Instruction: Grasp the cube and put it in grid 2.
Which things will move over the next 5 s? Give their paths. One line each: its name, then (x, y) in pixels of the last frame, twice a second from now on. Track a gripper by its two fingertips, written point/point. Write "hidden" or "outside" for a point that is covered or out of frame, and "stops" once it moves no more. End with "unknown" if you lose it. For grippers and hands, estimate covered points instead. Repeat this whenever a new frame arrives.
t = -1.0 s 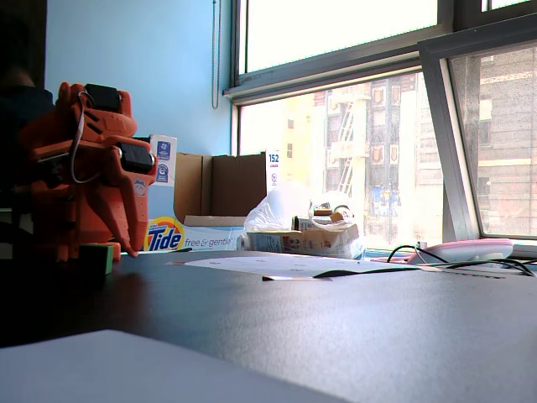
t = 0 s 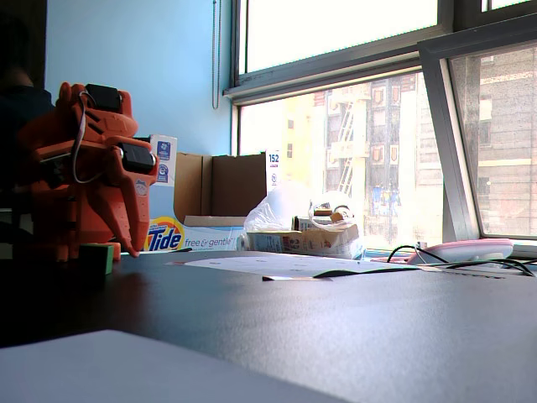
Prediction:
green cube: (96, 259) (96, 259) (96, 259) (96, 259) (96, 259) (96, 259) (96, 259) (96, 259) (104, 238) (171, 155) (292, 131)
orange robot gripper: (136, 256)/(138, 251) (136, 256)/(138, 251) (136, 256)/(138, 251) (136, 256)/(138, 251) (117, 224)/(144, 199) (87, 239)/(103, 211) (86, 250)/(96, 234) (85, 260)/(88, 257) (92, 241)/(95, 242) (152, 157)/(170, 154) (275, 138)/(302, 128)

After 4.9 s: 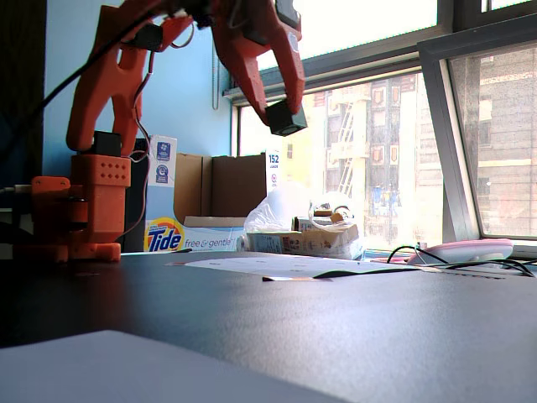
green cube: (286, 118) (318, 185) (337, 234) (338, 258) stops
orange robot gripper: (268, 125)/(295, 113) (302, 190)/(330, 185) (322, 237)/(353, 238) (320, 258)/(360, 263) (307, 202)/(369, 193) (246, 44)/(281, 0) (183, 111)/(232, 53) (155, 214)/(199, 170) (146, 249)/(154, 239) (142, 255)/(146, 249) (142, 255)/(146, 249)

